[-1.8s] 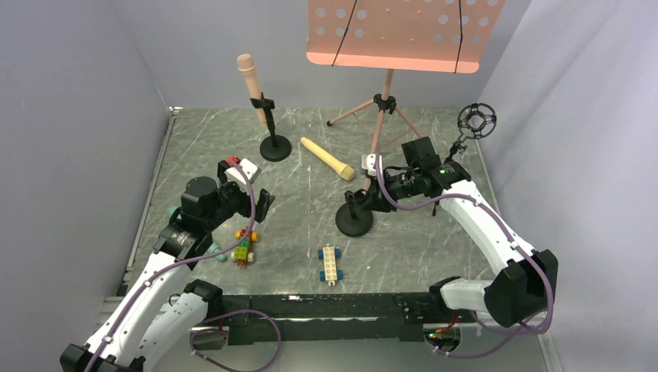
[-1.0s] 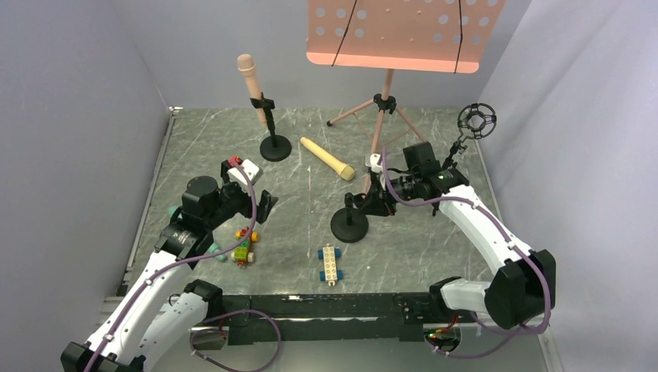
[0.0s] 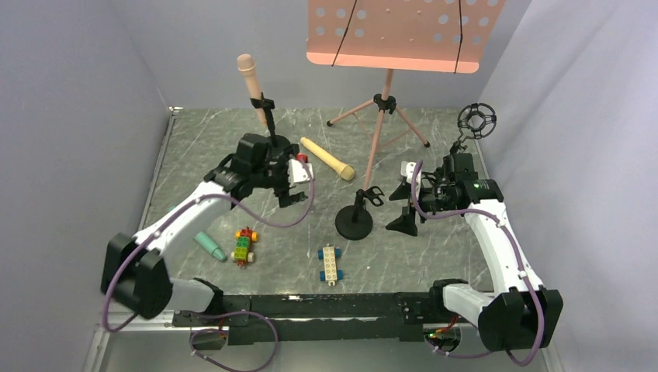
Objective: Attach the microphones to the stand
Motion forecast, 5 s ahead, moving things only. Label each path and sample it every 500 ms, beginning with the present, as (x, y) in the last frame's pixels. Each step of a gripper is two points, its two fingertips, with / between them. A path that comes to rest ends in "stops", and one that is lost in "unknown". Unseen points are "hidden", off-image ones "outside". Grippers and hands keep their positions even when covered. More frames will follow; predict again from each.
yellow microphone: (328, 158) (328, 158) (328, 159) (328, 161) (326, 164) (305, 189) (299, 201) (295, 197) (289, 189) (263, 182) (257, 187)
robot's left gripper: (305, 166)/(308, 197) (329, 155)/(325, 181) (335, 153)/(329, 177) (337, 156)/(332, 174) (334, 165)/(332, 171) (315, 186)/(316, 193) (311, 194)/(315, 207) (315, 197)/(316, 202) (303, 177)/(307, 185) (267, 175)/(276, 184) (259, 180)/(267, 189)
robot's right gripper: (386, 226)/(389, 199) (389, 223)/(394, 196) (388, 227)/(391, 199) (388, 228)/(390, 201) (388, 227)/(390, 200) (388, 227)/(391, 199) (388, 225)/(391, 197) (388, 224)/(391, 196) (385, 221)/(391, 194) (385, 199)/(388, 178) (384, 194)/(384, 193)

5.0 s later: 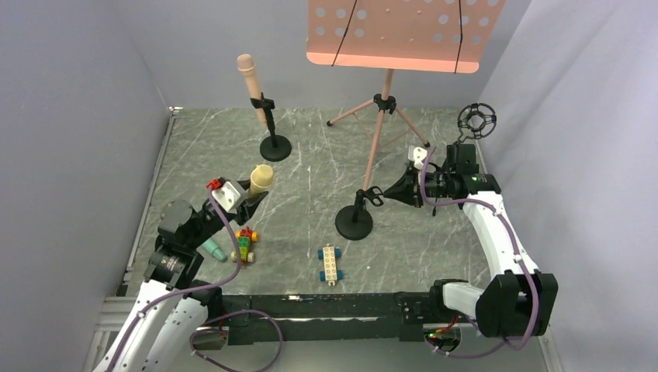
yellow microphone: (257, 188) (260, 190) (261, 190) (262, 189) (272, 184) (321, 162) (359, 152) (361, 159) (360, 164) (364, 173) (369, 185)
robot's left gripper: (259, 181)/(267, 190) (263, 183)/(270, 192) (264, 184)/(271, 194) (264, 184)/(271, 193) (270, 176)/(276, 185) (325, 147)/(331, 156) (362, 139)/(368, 147) (363, 144)/(369, 151) (363, 154)/(369, 160) (367, 164)/(373, 171) (371, 173)/(376, 179)

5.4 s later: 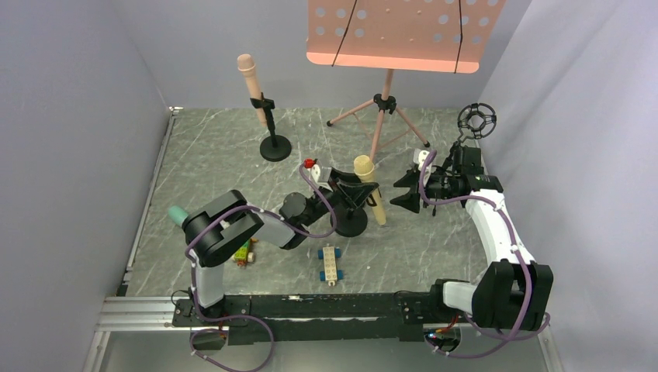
yellow microphone: (370, 189) (369, 191) (367, 191) (367, 191) (367, 191) (367, 191) (366, 190) (352, 180) (300, 157) (243, 115) (213, 94)
black round-base microphone stand: (352, 214) (352, 214) (352, 214) (352, 214) (352, 214) (352, 214) (351, 213) (342, 208) (296, 189) (250, 153) (224, 134)
robot's left gripper: (372, 177)/(377, 183) (369, 176)/(377, 186) (355, 171)/(373, 192) (324, 197)/(342, 219) (337, 209)/(351, 225) (350, 198)/(360, 210) (354, 202)/(360, 209) (349, 203)/(351, 205) (298, 179)/(301, 181) (240, 138)/(244, 138) (214, 124)/(218, 123)
robot's right gripper: (390, 201)/(393, 185) (390, 202)/(394, 186) (390, 204)/(393, 187) (390, 209)/(393, 188) (390, 210)/(393, 189) (390, 212)/(392, 192) stops

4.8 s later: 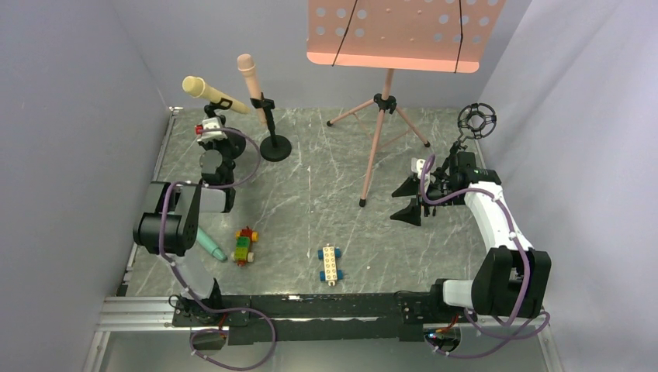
robot's left gripper: (219, 124)/(222, 124) (215, 124)/(218, 123) (220, 124)/(223, 123) (217, 124)/(223, 122) (209, 125)/(228, 121) (202, 137)/(229, 131) (201, 137)/(229, 133) (214, 181)/(242, 183) stops
robot's right gripper: (390, 216)/(392, 195) (390, 217)/(391, 197) (390, 218)/(391, 198) (391, 217)/(391, 197) (391, 217)/(391, 196) (391, 217)/(392, 195) (397, 210)/(400, 188) (414, 172)/(433, 149) (440, 153)/(466, 154) (439, 162)/(464, 161) (439, 163)/(456, 162)

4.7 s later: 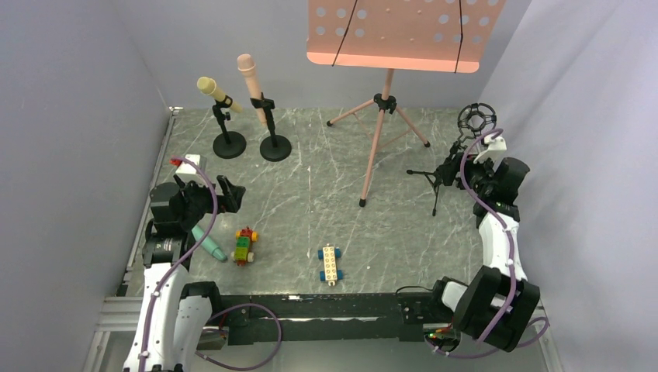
black tripod stand with ring mount: (454, 155) (452, 154) (451, 153) (433, 165) (394, 186) (381, 181) (377, 180) (381, 184) stops
teal microphone: (196, 232) (196, 232) (196, 232) (196, 232) (196, 232) (196, 232) (196, 232) (196, 232) (196, 232) (196, 231) (196, 216)
robot's left gripper: (215, 185)/(243, 187) (216, 185)/(244, 188) (216, 185)/(244, 188) (216, 185)/(244, 188) (216, 186)/(244, 188) (216, 185)/(243, 187) (222, 198)/(246, 190) (195, 218)/(217, 198) (185, 238)/(202, 214) (185, 234)/(192, 224) (180, 208)/(188, 199)
robot's right gripper: (440, 165)/(461, 164) (439, 158)/(454, 155) (444, 153)/(447, 152) (436, 158)/(438, 157) (392, 195)/(393, 192) (375, 182)/(377, 180) (370, 189)/(376, 178) (376, 204)/(384, 180) (381, 211)/(387, 186) (384, 211)/(389, 186) (395, 210)/(401, 185)

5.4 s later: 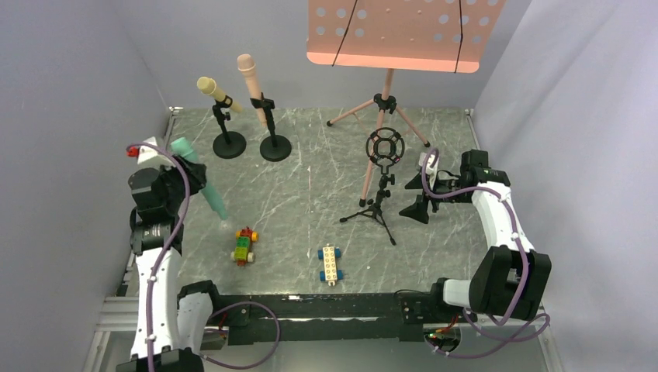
teal microphone: (199, 177) (258, 148) (350, 129) (393, 124) (401, 128) (400, 133) (397, 134) (394, 141) (388, 149) stops
robot's left gripper: (193, 169)/(203, 165) (261, 139)/(270, 147) (355, 123)/(359, 138) (402, 115)/(405, 130) (410, 121)/(413, 136) (409, 126)/(412, 141) (402, 128)/(405, 141) (398, 132)/(401, 146) (392, 136)/(398, 162) (378, 124)/(391, 159) (348, 143)/(364, 173)

